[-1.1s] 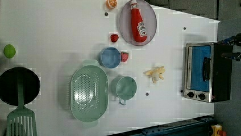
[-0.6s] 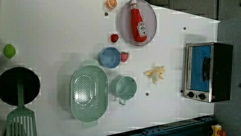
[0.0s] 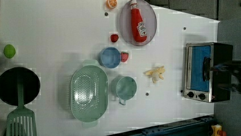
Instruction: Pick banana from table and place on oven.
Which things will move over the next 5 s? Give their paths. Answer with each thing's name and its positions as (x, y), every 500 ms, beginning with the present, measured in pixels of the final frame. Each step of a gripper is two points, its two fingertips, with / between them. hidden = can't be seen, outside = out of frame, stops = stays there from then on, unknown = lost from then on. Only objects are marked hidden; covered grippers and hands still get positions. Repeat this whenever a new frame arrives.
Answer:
peeled toy banana: (156, 74) (156, 74) (156, 74) (156, 74) (156, 73) (155, 71) (155, 70) stops
black robot gripper: (209, 69)/(217, 86) (187, 66)/(195, 81) (166, 62)/(174, 75) (150, 68)/(159, 79) (147, 73)/(152, 79) (165, 72)/(169, 76) (187, 70)/(190, 74) (212, 67)/(214, 72) (237, 66)/(239, 71) (234, 76)/(236, 79) (230, 74)/(232, 78)

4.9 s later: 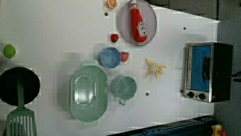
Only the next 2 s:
black robot gripper: (230, 76)/(232, 80) (232, 69)/(233, 71) (236, 66)/(237, 67) outside outside

